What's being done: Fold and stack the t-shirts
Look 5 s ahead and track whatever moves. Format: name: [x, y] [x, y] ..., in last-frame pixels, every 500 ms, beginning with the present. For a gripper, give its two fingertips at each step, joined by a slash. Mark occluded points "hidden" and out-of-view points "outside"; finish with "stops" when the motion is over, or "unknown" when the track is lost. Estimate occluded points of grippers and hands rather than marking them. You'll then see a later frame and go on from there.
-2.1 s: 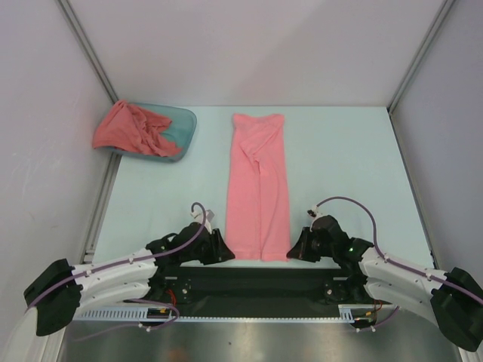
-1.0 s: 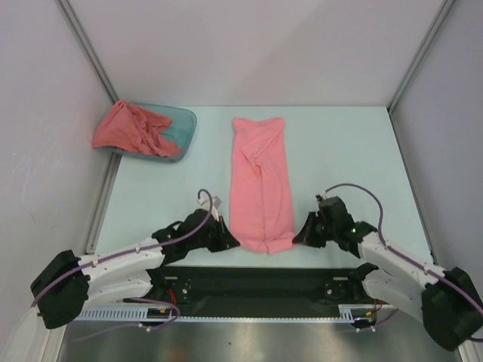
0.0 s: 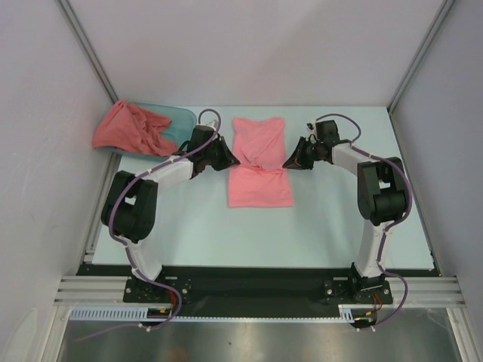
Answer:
robot's left gripper: [239, 163]/[239, 163] [231, 158]/[237, 156] [246, 179]/[252, 178] [245, 198]/[250, 196] [242, 195]/[247, 194] [239, 204]/[245, 203] [241, 203]/[247, 202] [251, 203]/[256, 201] [253, 200]/[258, 199] [244, 206]/[248, 205] [222, 215]/[232, 211]
robot's right gripper: [285, 167]/[285, 167] [289, 160]/[293, 162] [278, 175]/[279, 175] [291, 186]/[291, 186] [287, 165]/[288, 165] [284, 158]/[285, 158] [280, 173]/[282, 174] [263, 205]/[263, 205] [261, 201]/[261, 201] [280, 205]/[280, 205] [299, 208]/[304, 212]

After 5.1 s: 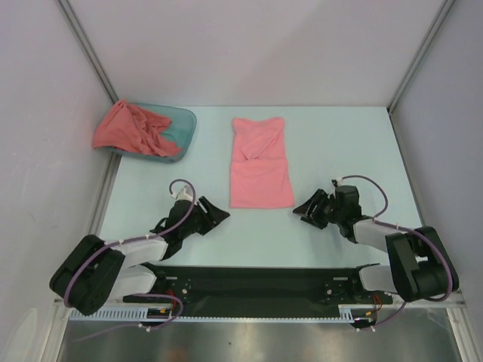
pink t-shirt: [260, 164] [260, 164] [260, 164] [260, 164] [261, 165] [264, 180] [268, 198] [271, 190] [270, 183] [269, 177] [268, 174]
robot's left gripper: [220, 221]/[229, 214] [227, 216]/[231, 208] [229, 212]/[232, 203] [232, 209]/[234, 203] [233, 205]/[233, 205] [234, 224]/[234, 224] [238, 243]/[238, 243] [240, 198]/[240, 198] [237, 160]/[237, 160] [241, 149]/[241, 149] [241, 143]/[241, 143]
robot's right gripper: [294, 210]/[301, 217] [294, 203]/[301, 212] [292, 202]/[297, 210] [289, 199]/[291, 205] [289, 204]/[289, 204] [296, 224]/[296, 224] [300, 249]/[300, 249] [314, 211]/[314, 211] [294, 157]/[294, 157] [293, 152]/[293, 152] [292, 152]/[292, 152]

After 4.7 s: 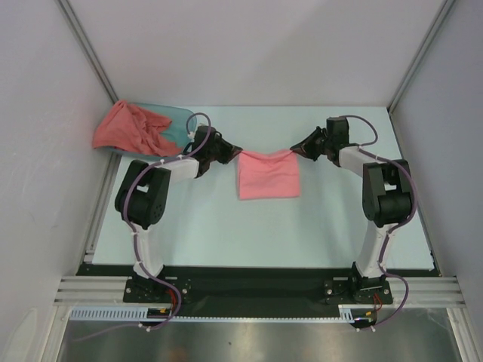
robot's left gripper: [241, 149]/[241, 149] [238, 145]/[239, 142] [243, 138]/[246, 136] [250, 150]/[253, 148] [236, 142]/[242, 139] [251, 179]/[256, 177] [240, 177]/[244, 175] [246, 185]/[251, 183] [231, 176]/[236, 174] [221, 202]/[226, 200] [221, 206]/[226, 205]
robot's right gripper: [292, 149]/[292, 149] [292, 148]/[294, 151] [293, 138]/[299, 142] [283, 148]/[284, 149] [303, 137]/[305, 139] [275, 169]/[277, 171] [293, 177]/[294, 179] [272, 190]/[273, 191] [296, 168]/[302, 175] [292, 149]/[302, 156] [286, 152]/[292, 156]

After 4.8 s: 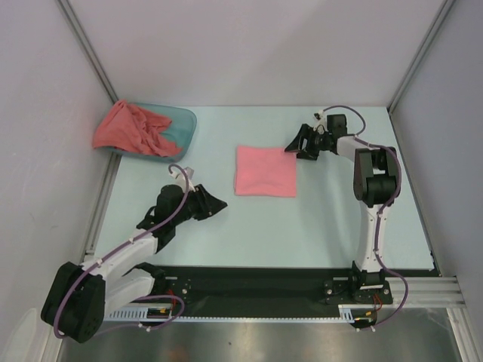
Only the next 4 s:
pink t-shirt: [266, 171] [266, 172] [283, 175] [344, 196] [375, 218] [379, 222] [383, 224] [386, 227] [386, 227]
robot's left gripper: [221, 205]/[226, 204] [221, 206]/[226, 204] [220, 210]/[224, 209] [222, 216]/[226, 215] [224, 221]/[228, 220] [227, 219]/[231, 218] [229, 218]/[232, 217] [229, 217]/[233, 216] [224, 228]/[228, 226]
robot's right gripper: [286, 151]/[296, 157] [288, 155]/[289, 156] [314, 172]/[314, 172] [377, 206]/[377, 206] [405, 243]/[405, 243] [414, 252]/[414, 252] [418, 251]/[418, 251] [425, 203]/[436, 231] [299, 175]/[323, 184]

